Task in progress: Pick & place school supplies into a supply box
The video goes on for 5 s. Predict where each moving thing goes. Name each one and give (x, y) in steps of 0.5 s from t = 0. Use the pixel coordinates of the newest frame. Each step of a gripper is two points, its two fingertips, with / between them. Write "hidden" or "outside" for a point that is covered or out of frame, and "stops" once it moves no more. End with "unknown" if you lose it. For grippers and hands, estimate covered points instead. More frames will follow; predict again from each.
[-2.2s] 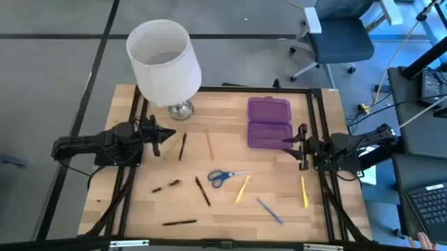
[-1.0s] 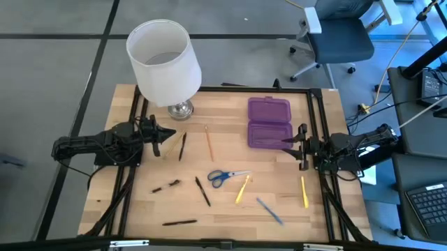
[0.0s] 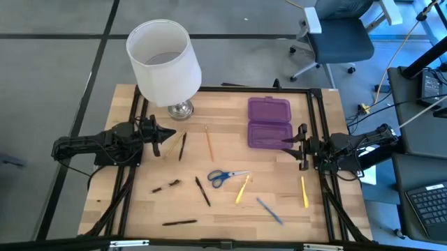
robot's right gripper: (282, 149)/(282, 141) (282, 149)/(282, 141) (288, 147)/(287, 140) (278, 149)/(281, 145) (295, 176)/(302, 174) (302, 190)/(308, 188) (303, 199)/(310, 198) (302, 201)/(309, 199) (301, 201)/(308, 200) (298, 201)/(305, 200) (294, 202)/(301, 202)

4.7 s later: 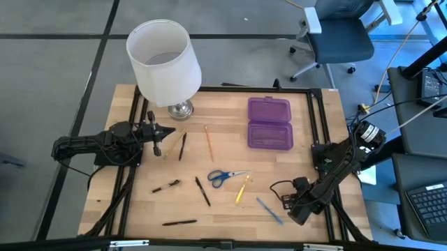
yellow pen: hidden hidden (276, 178) (267, 155) hidden hidden hidden (269, 136) stops
robot's right gripper: (295, 202)/(301, 201) (295, 202)/(299, 201) (288, 193)/(291, 193) (270, 162)/(273, 160) (279, 138)/(280, 136) (273, 136)/(273, 134) (275, 140)/(276, 137) (272, 139)/(274, 134) (270, 136)/(273, 131) (256, 152)/(258, 146) (251, 181)/(249, 174)

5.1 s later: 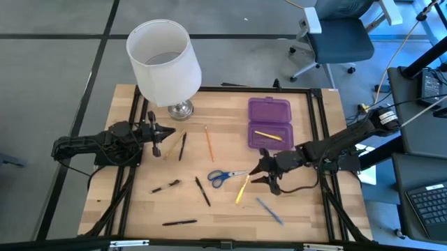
robot's left gripper: (176, 130)/(176, 131) (176, 130)/(176, 138) (176, 129)/(176, 136) (176, 137)/(174, 145) (175, 145)/(175, 153) (167, 152)/(172, 158) (162, 154)/(167, 159) (162, 156)/(166, 160) (163, 159)/(164, 160) (169, 159)/(169, 159) (174, 158)/(174, 159)
robot's right gripper: (251, 182)/(250, 176) (249, 183)/(249, 176) (250, 182)/(249, 175) (251, 182)/(250, 174) (249, 176)/(248, 169) (249, 176)/(249, 169) (250, 176)/(250, 169) (251, 175)/(250, 169) (252, 175)/(252, 168) (253, 175)/(253, 168) (253, 167)/(255, 161)

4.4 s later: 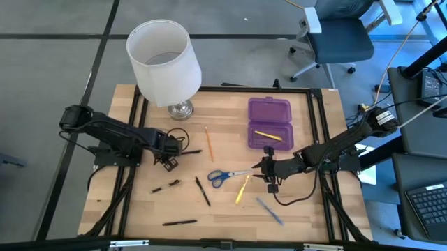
tan wooden pencil: hidden hidden hidden (223, 148) (220, 154) (220, 154) (225, 153) (230, 153) (244, 145) (264, 128) hidden
robot's left gripper: (166, 159)/(166, 159) (172, 158)/(172, 159) (199, 154)/(199, 154) (218, 151)/(218, 151) (220, 153)/(220, 154) (220, 154)/(220, 154) (220, 154)/(220, 154) (219, 153)/(218, 155) (207, 144)/(207, 151) (204, 146)/(204, 153) (202, 150)/(202, 156)
robot's right gripper: (253, 175)/(252, 168) (253, 169)/(254, 163) (252, 166)/(253, 159) (246, 161)/(246, 153) (234, 156)/(234, 148) (223, 157)/(223, 149) (223, 156)/(223, 155) (223, 155)/(223, 155) (231, 144)/(232, 143) (267, 132)/(268, 132) (273, 137)/(273, 136)

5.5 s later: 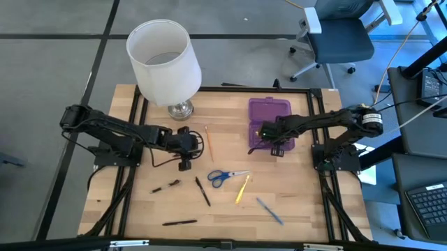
robot's left gripper: (197, 149)/(197, 154) (193, 145)/(194, 150) (189, 145)/(190, 154) (178, 167)/(179, 176) (176, 175)/(178, 185) (175, 175)/(177, 185) (175, 176)/(177, 184) (180, 178)/(180, 178) (182, 177)/(182, 177) (181, 176)/(182, 180) (177, 180)/(179, 187)
robot's right gripper: (275, 139)/(275, 139) (275, 141)/(275, 138) (267, 136)/(269, 131) (260, 134)/(262, 129) (261, 134)/(263, 130) (261, 134)/(263, 130) (256, 135)/(259, 131) (244, 150)/(244, 145) (244, 155)/(244, 150) stops

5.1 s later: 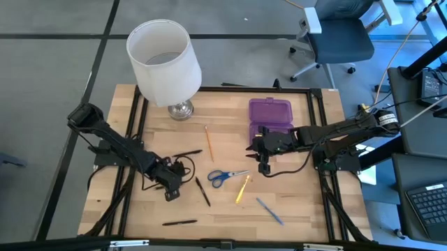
black and grey pen: (169, 185) hidden hidden hidden (189, 180) (211, 176) (215, 175) (217, 174) (220, 172) (221, 169) (231, 154)
robot's left gripper: (177, 180)/(179, 187) (171, 177)/(173, 184) (172, 179)/(172, 180) (175, 179)/(175, 180) (196, 178)/(196, 180) (219, 171)/(219, 173) (221, 175)/(220, 176) (223, 169)/(223, 171) (224, 168)/(223, 170) (224, 167)/(223, 169) (213, 154)/(212, 160)
robot's right gripper: (246, 155)/(246, 150) (246, 155)/(246, 150) (246, 154)/(247, 149) (250, 155)/(250, 150) (241, 162)/(241, 157) (227, 169)/(226, 163) (222, 175)/(220, 170) (219, 174)/(217, 168) (219, 174)/(217, 168) (219, 171)/(218, 170) (223, 154)/(223, 153)

